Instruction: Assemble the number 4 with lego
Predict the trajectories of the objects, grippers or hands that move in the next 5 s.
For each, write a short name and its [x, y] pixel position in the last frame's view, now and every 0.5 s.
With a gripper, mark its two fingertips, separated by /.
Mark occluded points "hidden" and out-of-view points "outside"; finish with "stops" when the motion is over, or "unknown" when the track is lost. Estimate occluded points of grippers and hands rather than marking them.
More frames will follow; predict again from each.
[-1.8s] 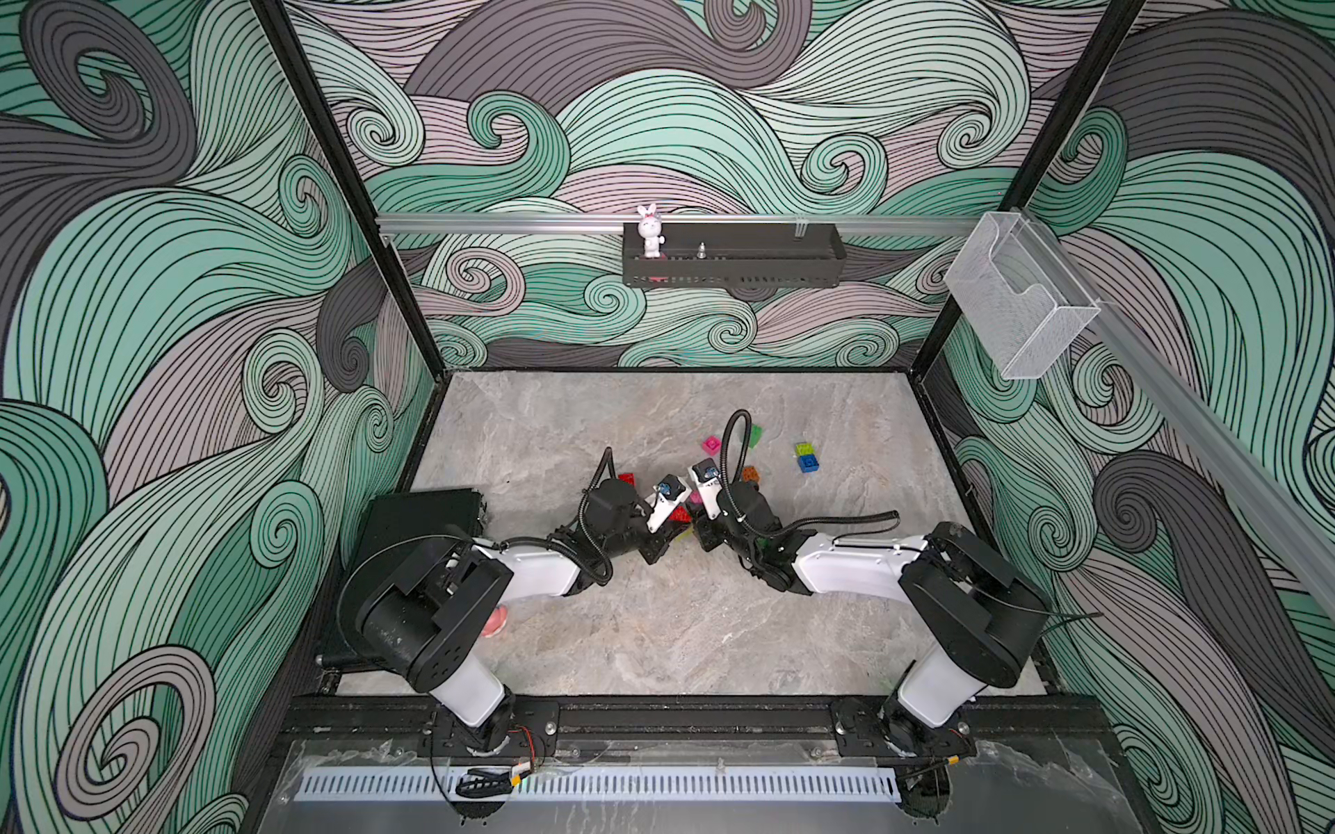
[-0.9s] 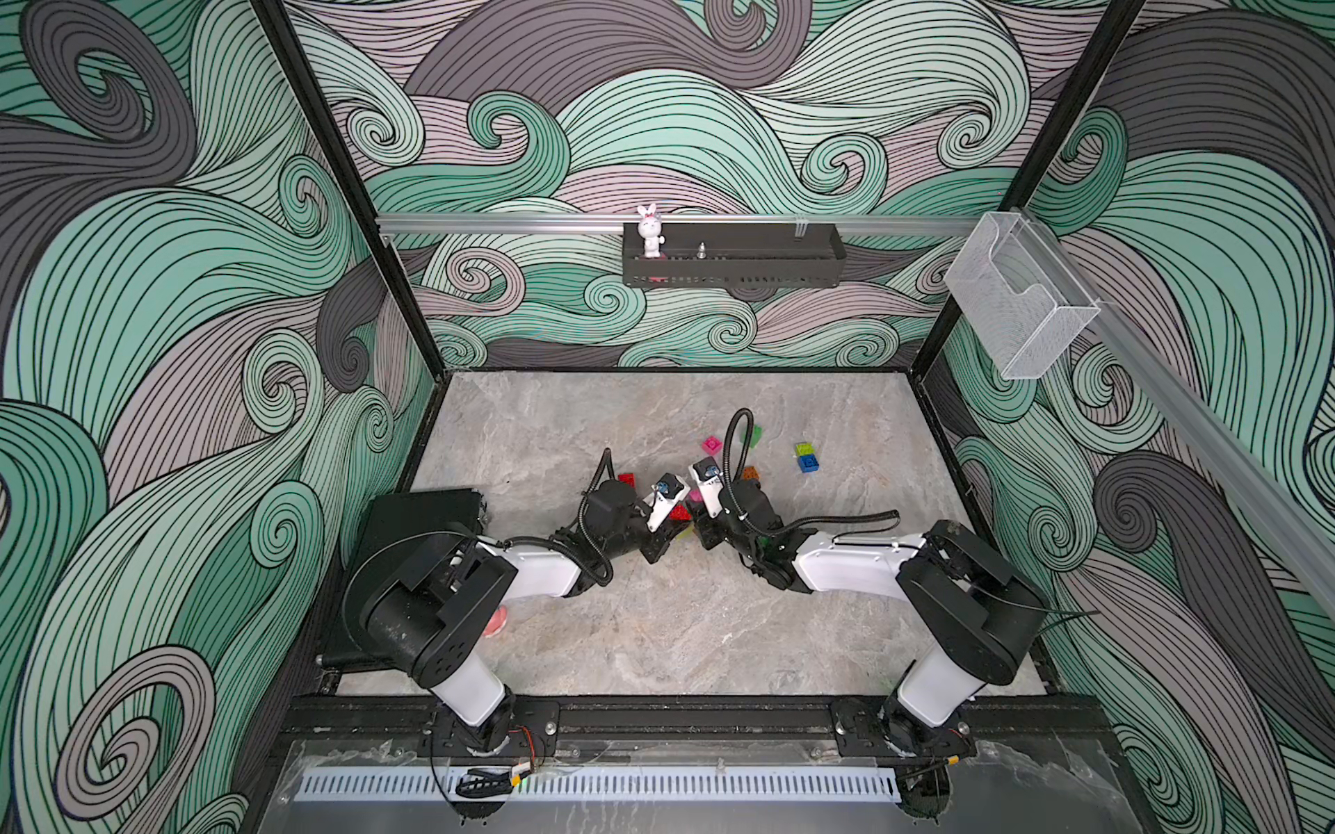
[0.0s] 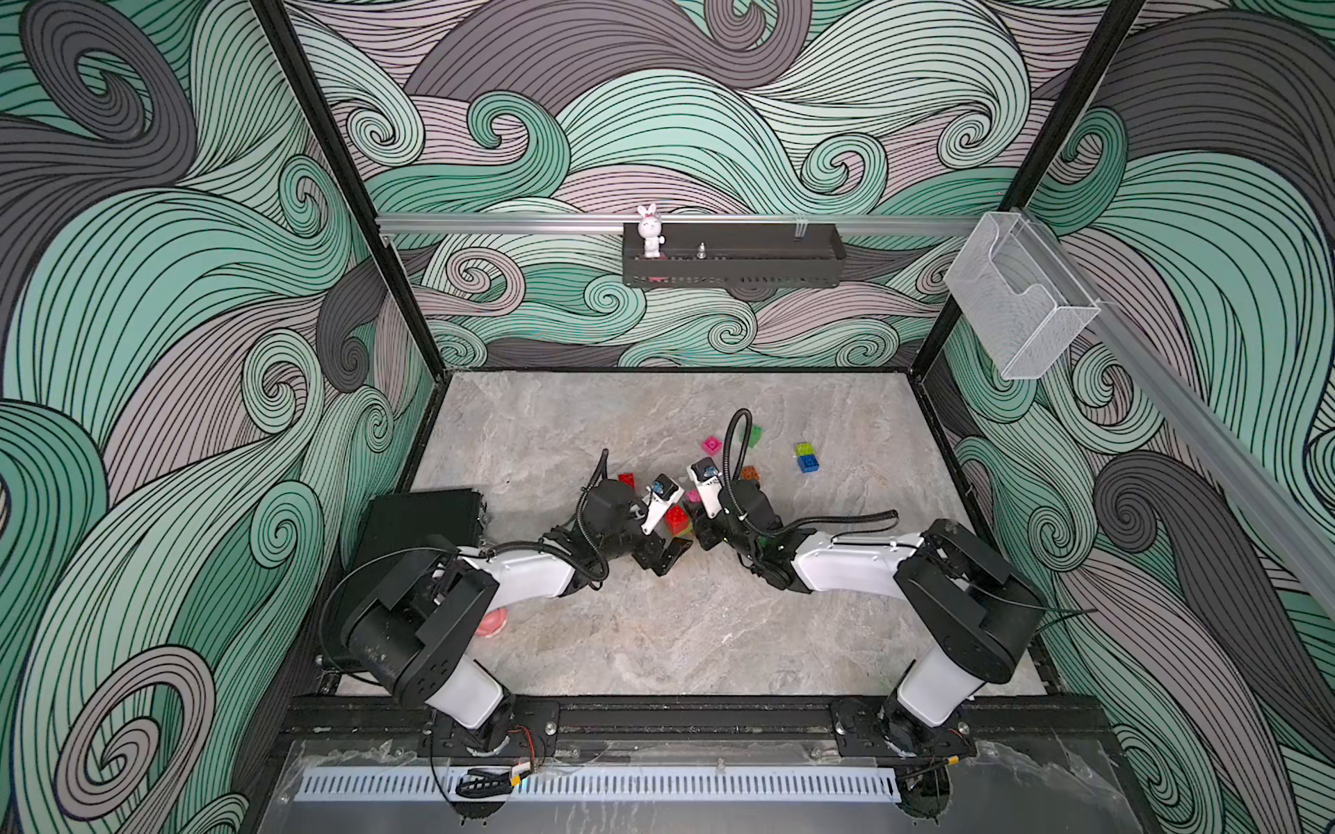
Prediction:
multicolour lego assembly: [682, 511] [678, 515] [676, 515] [676, 515] [677, 516] [678, 517] [672, 500] [651, 448] [623, 422] [618, 430] [620, 434]
robot's left gripper: [658, 509]/[690, 544] [656, 515]/[683, 545] [664, 515]/[684, 538] [670, 522]/[681, 535] [670, 522]/[680, 534] [669, 522]/[679, 534] [661, 516]/[672, 526] [631, 458]/[645, 461] [616, 430]/[625, 425] [612, 439]/[618, 430] [612, 444]/[617, 434]
robot's right gripper: [686, 511]/[699, 502] [680, 514]/[693, 504] [677, 515]/[690, 505] [677, 515]/[689, 505] [676, 513]/[689, 503] [683, 538]/[706, 519] [736, 539]/[782, 514] [774, 518]/[826, 516] stops

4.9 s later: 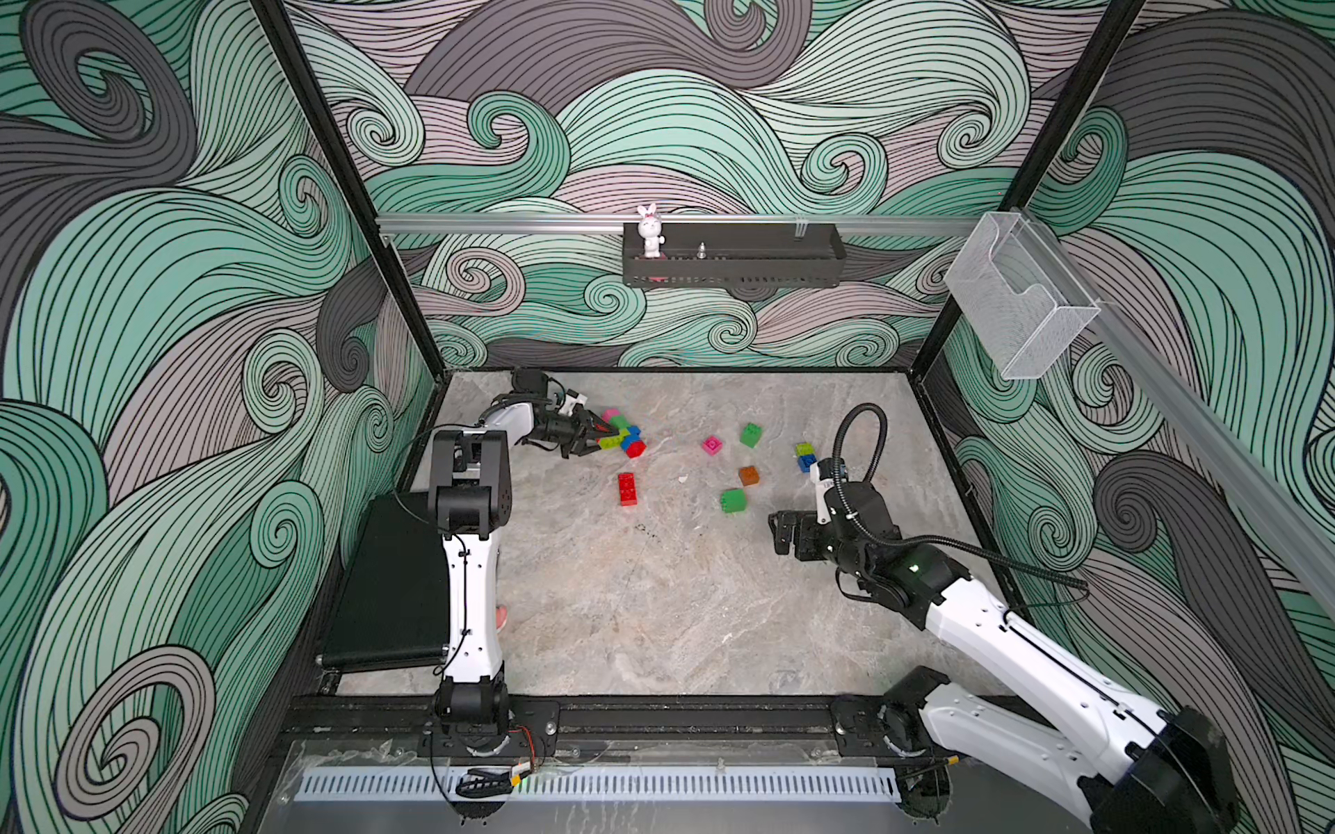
pink lego brick: [711, 444] [711, 444] [711, 444] [711, 444] [711, 444] [711, 444] [711, 444] hidden hidden hidden [715, 515]
robot's left gripper: [612, 443]/[618, 433] [611, 448]/[619, 433] [599, 449]/[609, 432] [593, 433]/[603, 416] [562, 449]/[580, 434] [527, 473]/[576, 458] [488, 538]/[534, 506] [497, 527]/[541, 497] [505, 524]/[549, 494] [551, 514]/[593, 492] [661, 498]/[692, 492]
robot's right gripper: [770, 518]/[821, 517] [772, 520]/[823, 519] [772, 521]/[824, 520] [774, 525]/[826, 524] [773, 526]/[825, 525] [763, 487]/[810, 487] [716, 460]/[748, 454] [696, 460]/[724, 446] [702, 457]/[718, 447] [708, 470]/[719, 463] [709, 521]/[720, 508]

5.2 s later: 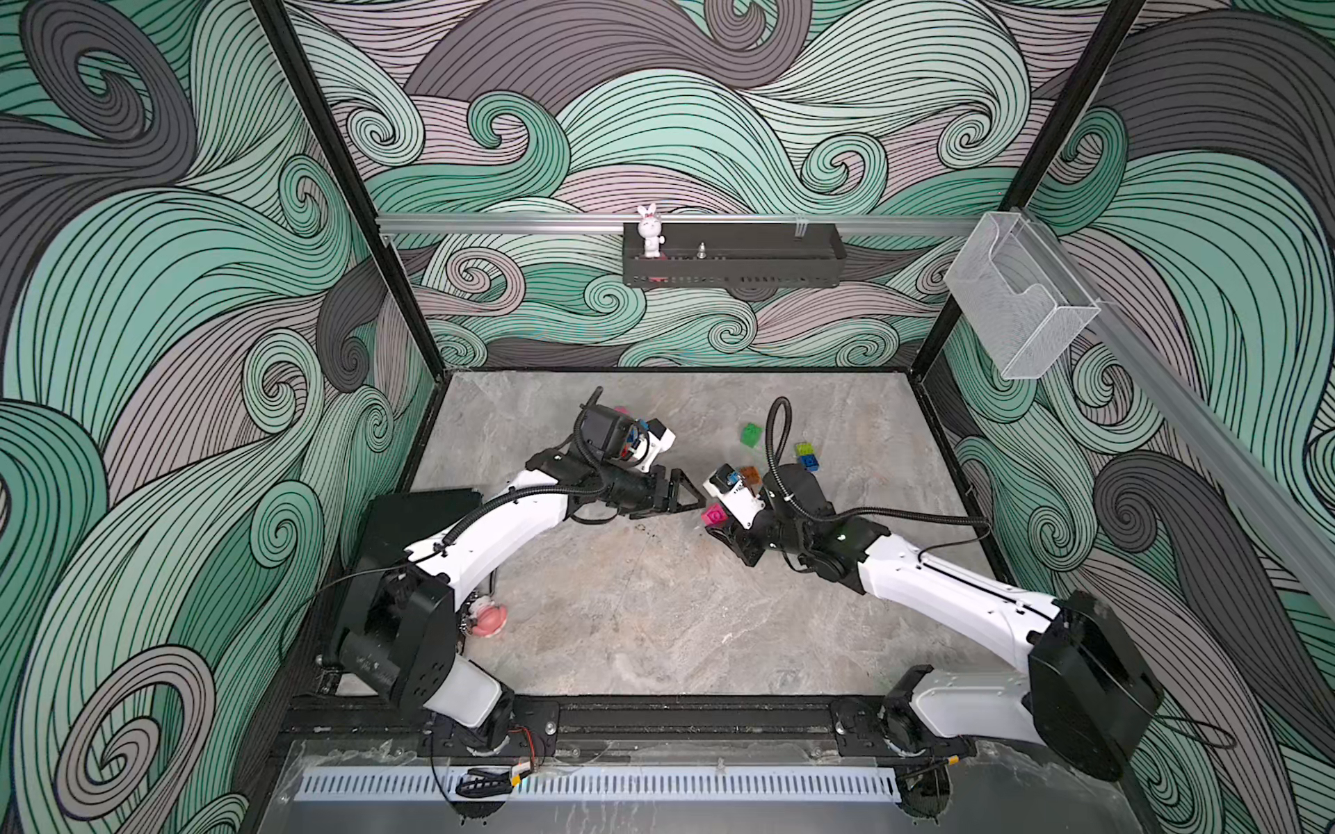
pink lego brick: [715, 515] [704, 512] [696, 515] hidden hidden hidden hidden [647, 548] stops
robot's left gripper: [677, 508]/[705, 503] [689, 515]/[711, 512] [694, 515]/[703, 514] [653, 507]/[665, 508] [632, 535]/[641, 542] [628, 535]/[639, 546] [631, 537]/[644, 549] [643, 525]/[680, 537] [627, 545]/[675, 539] [651, 556]/[696, 546] [648, 553]/[694, 544]
robot's right gripper: [707, 528]/[717, 515] [693, 526]/[702, 511] [686, 527]/[694, 511] [694, 537]/[725, 495] [790, 517]/[842, 515] [790, 519]/[842, 517] [790, 519]/[842, 517] [786, 524]/[837, 522] [748, 499]/[792, 500] [733, 479]/[767, 472] [737, 476]/[757, 469]

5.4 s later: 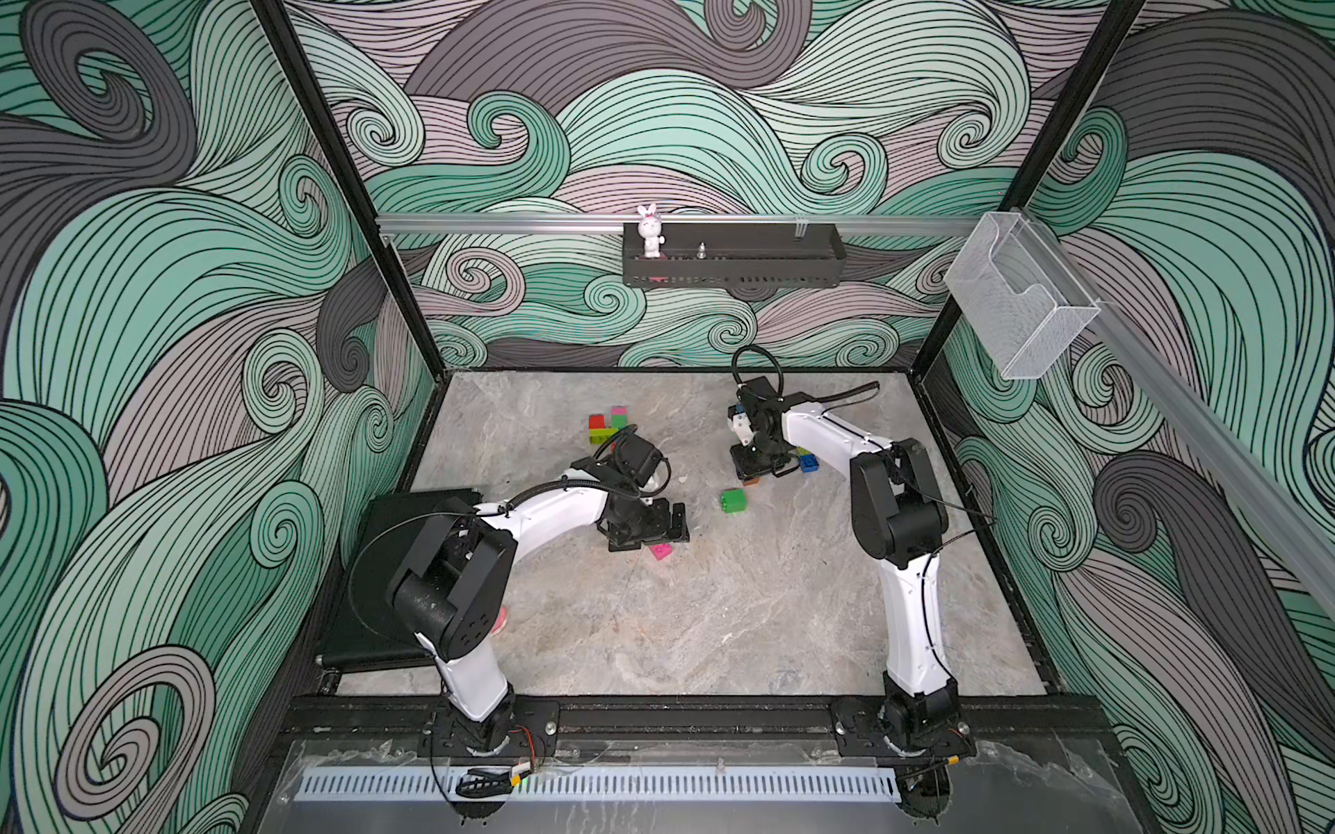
pink lego brick: [659, 548] [659, 548] [659, 548] [660, 549] [662, 550] [663, 550] [674, 552] [688, 553] [700, 554] stops
orange lego brick: [749, 475] hidden hidden hidden hidden hidden hidden hidden [700, 550] stops
robot's left gripper: [642, 547]/[689, 539] [629, 545]/[676, 536] [583, 543]/[630, 524] [543, 553]/[589, 524] [532, 558]/[576, 527] [530, 560]/[574, 528] [532, 561]/[577, 529] [537, 559]/[583, 532] [568, 545]/[617, 529] [571, 546]/[620, 533] [588, 536]/[638, 527]
robot's right gripper: [740, 476]/[757, 470] [742, 476]/[755, 471] [699, 496]/[713, 488] [667, 550]/[680, 541] [650, 543]/[664, 534] [653, 543]/[666, 534] [654, 545]/[668, 535] [657, 547]/[671, 539] [697, 546]/[714, 543] [689, 536]/[733, 533] [814, 460]/[857, 461]

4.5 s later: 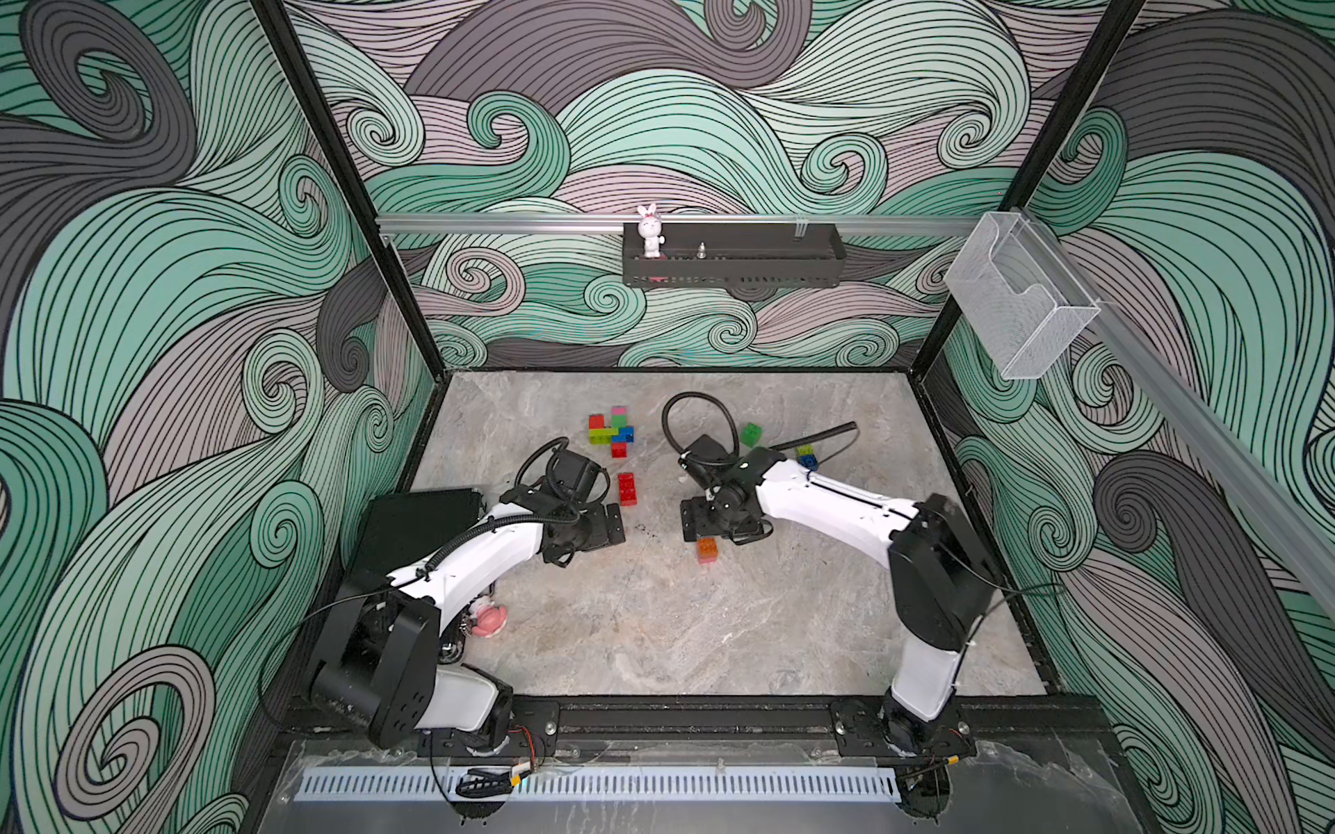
blue lego brick: [807, 463] [807, 463] [807, 463] [807, 463] [785, 469] [737, 481] [709, 496] [692, 490] [676, 492] hidden hidden
robot's left gripper: [571, 546]/[620, 533] [590, 536]/[639, 526] [595, 533]/[645, 525] [594, 532]/[644, 525] [596, 532]/[644, 526] [669, 483]/[704, 481] [695, 493]/[721, 491] [702, 499]/[710, 498] [666, 494]/[677, 495] [640, 500]/[650, 505] [629, 499]/[637, 504]
robot's right gripper: [690, 531]/[736, 528] [814, 460]/[855, 460] [796, 459]/[823, 455] [795, 463]/[816, 458] [799, 469]/[812, 465] [731, 477]/[742, 464] [702, 507]/[709, 489] [687, 504]/[694, 486] [711, 506]/[749, 462] [800, 506]/[857, 509] [802, 510]/[857, 517]

